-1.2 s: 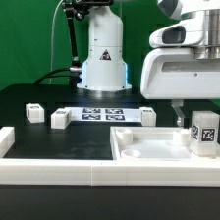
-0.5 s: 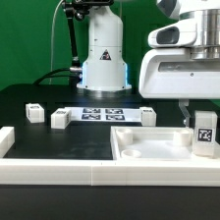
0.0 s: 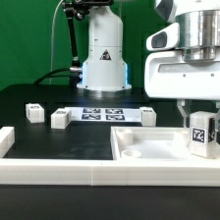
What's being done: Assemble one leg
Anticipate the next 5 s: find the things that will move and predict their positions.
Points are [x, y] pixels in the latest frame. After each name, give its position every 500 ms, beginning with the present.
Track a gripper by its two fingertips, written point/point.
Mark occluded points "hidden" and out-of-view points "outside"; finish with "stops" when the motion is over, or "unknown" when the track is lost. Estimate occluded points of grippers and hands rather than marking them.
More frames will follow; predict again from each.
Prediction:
gripper: [195, 128]/[213, 130] [199, 128]/[210, 131] [193, 126]/[218, 132] [186, 126]/outside [184, 126]/outside [186, 125]/outside [198, 126]/[217, 126] [194, 125]/[214, 127] [192, 124]/[207, 127] [194, 123]/[200, 127] [186, 121]/[212, 129]

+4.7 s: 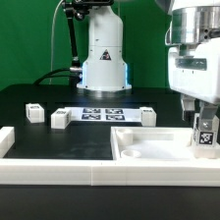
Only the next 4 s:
gripper: [191, 123]/[203, 129] [182, 122]/[216, 129] [181, 121]/outside [182, 123]/outside [194, 126]/outside [197, 125]/[217, 127] [195, 124]/[212, 127] [200, 123]/[208, 127] [199, 123]/[202, 127]

